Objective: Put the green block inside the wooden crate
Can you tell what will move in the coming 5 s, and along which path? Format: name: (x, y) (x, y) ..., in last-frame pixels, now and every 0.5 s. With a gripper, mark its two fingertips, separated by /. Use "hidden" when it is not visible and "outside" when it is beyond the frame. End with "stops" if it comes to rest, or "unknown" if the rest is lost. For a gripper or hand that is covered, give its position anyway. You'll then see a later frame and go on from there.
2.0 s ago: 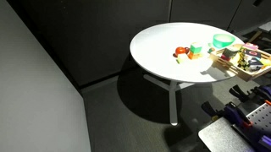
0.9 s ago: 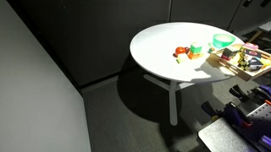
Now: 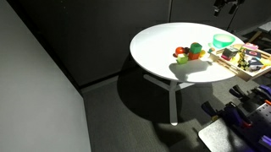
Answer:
gripper: (230, 14)/(216, 17) (221, 22)/(208, 25) (215, 30)/(203, 33) (211, 35)/(200, 38) (211, 34)/(200, 37) (211, 36)/(199, 39) (207, 40)/(196, 43) (203, 42)/(193, 45) (202, 46)/(193, 49) (200, 47)/(194, 49) (202, 44)/(197, 46)

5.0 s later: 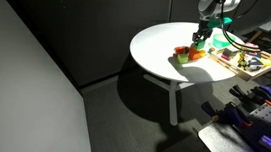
green block: (199, 44) (207, 41) (217, 39) (225, 39) (230, 42) (234, 43) (237, 44) (238, 47) (238, 49) stops
grey block: (230, 52) (230, 52) (230, 52) (230, 52) (230, 52) (231, 52) (233, 52) (235, 54) (239, 57) stops
gripper: (202, 44)/(197, 46) (210, 41)/(204, 42) (220, 39)/(214, 41) (228, 39)/(222, 40) (233, 43)/(227, 44) (238, 43)/(231, 44) (241, 43)/(234, 45) (241, 46)/(235, 48) (244, 45)/(233, 48) (242, 44)/(230, 47) (240, 40)/(229, 43)

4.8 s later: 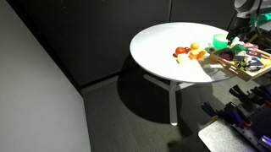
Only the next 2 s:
gripper: (240, 41)/(229, 45) (237, 38)/(226, 41) (232, 38)/(221, 41) stops

